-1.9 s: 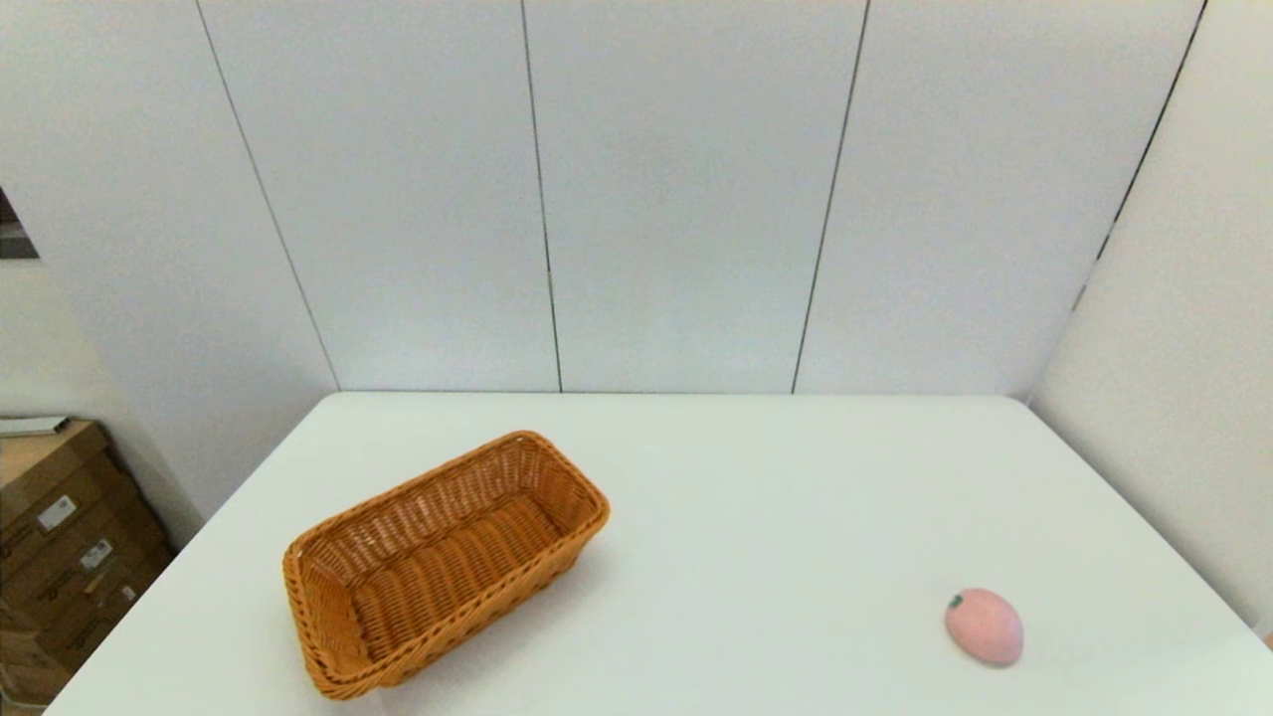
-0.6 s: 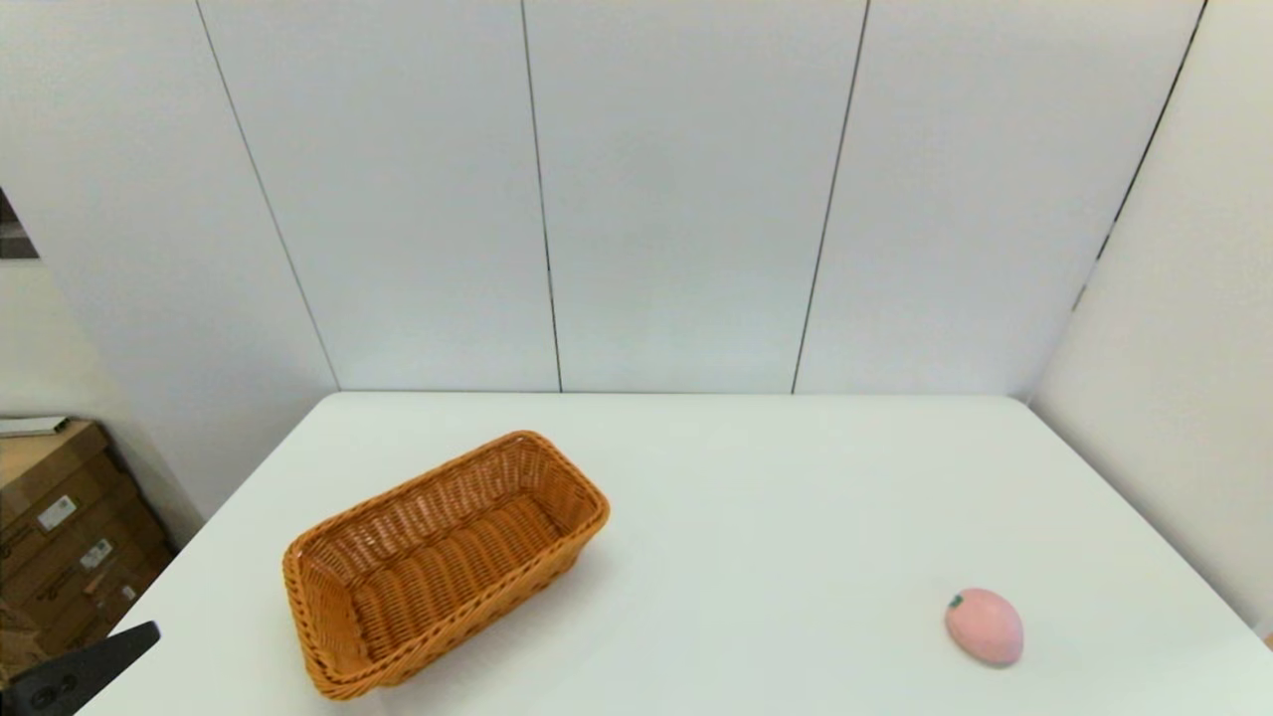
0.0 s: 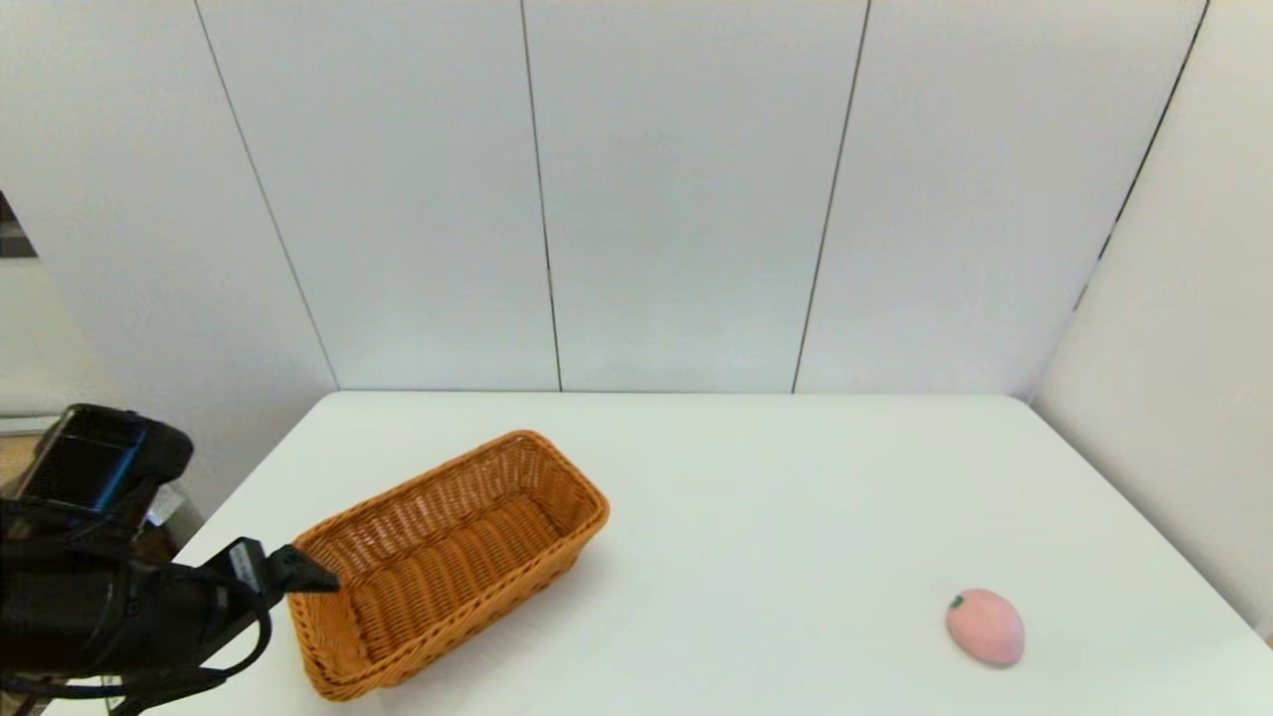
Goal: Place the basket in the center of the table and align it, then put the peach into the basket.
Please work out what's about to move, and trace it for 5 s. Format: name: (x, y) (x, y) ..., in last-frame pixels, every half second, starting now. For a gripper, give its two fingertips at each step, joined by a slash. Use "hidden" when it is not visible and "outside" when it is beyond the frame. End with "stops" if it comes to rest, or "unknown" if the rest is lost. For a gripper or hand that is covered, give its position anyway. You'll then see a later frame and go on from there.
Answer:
brown wicker basket: (446, 563) (446, 563) (453, 557) (460, 550) (466, 542) (549, 503) (645, 529) (695, 574) (709, 595) stops
robot's left gripper: (217, 673)/(329, 582) (303, 644)/(396, 566) (311, 662)/(403, 587) (339, 638)/(377, 607) (349, 611)/(361, 601) (425, 539)/(436, 531) (518, 554)/(528, 549) (566, 588)/(576, 585) (571, 599)/(581, 597) stops

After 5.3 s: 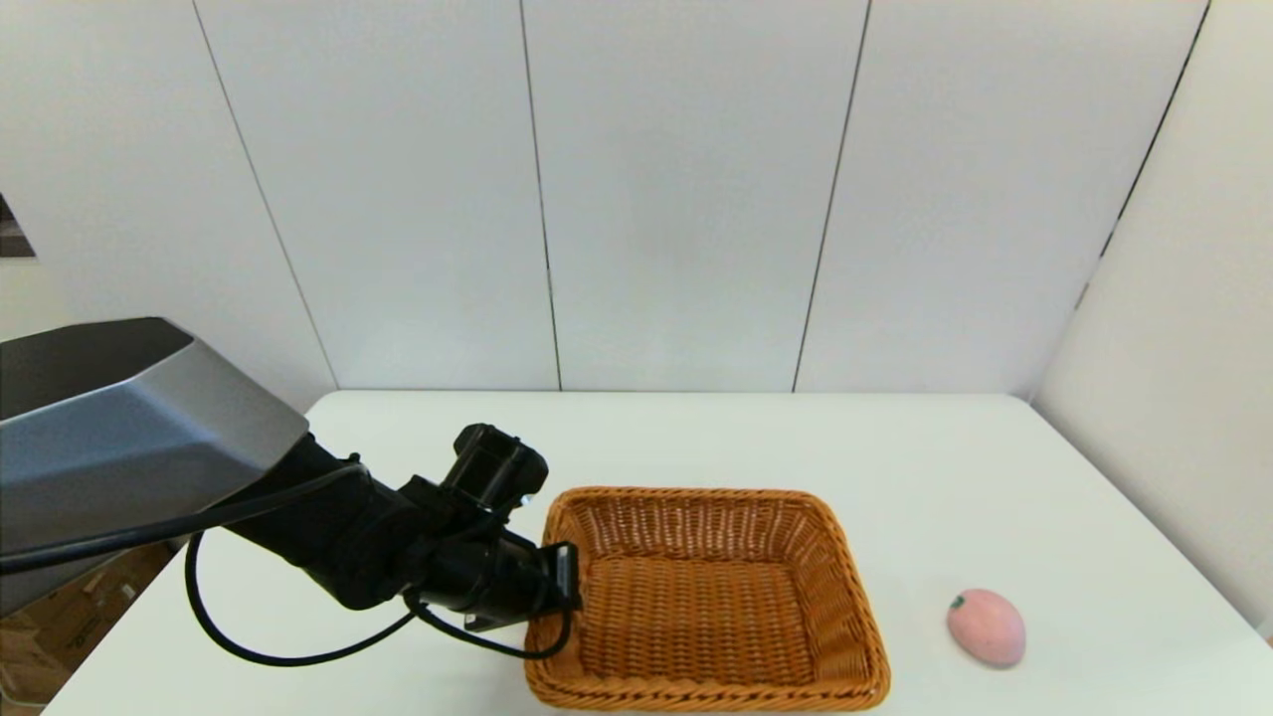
robot's left gripper: (566, 601)/(577, 599) (554, 605)/(590, 597) (528, 561)/(591, 542) (399, 409)/(476, 370) (21, 396)/(116, 375) outside outside stops
robot's right gripper: outside outside outside outside outside outside outside outside (1132, 649)/(1256, 621) (976, 608)/(1073, 594) (965, 623)/(1059, 610)

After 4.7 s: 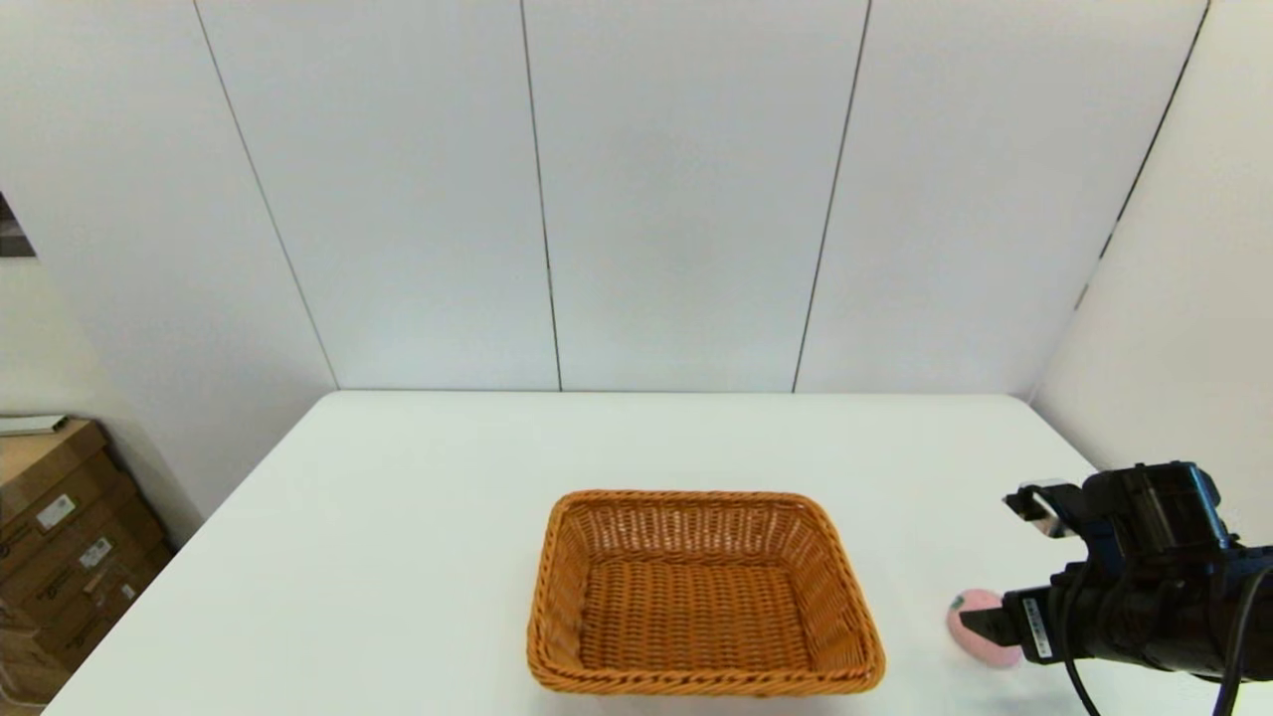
pink peach: (985, 626) (984, 626) (983, 624) (966, 595) (918, 514) (789, 479) (743, 524) (731, 549) (729, 633) stops
robot's right gripper: (967, 618)/(1061, 604) (963, 630)/(1056, 616) (966, 625)/(1024, 618) (995, 623)/(997, 623) (939, 517)/(941, 516) (792, 469)/(794, 468) (742, 524)/(744, 522) (723, 550)/(744, 537) (744, 469)/(807, 444) (955, 368)/(1066, 347) outside

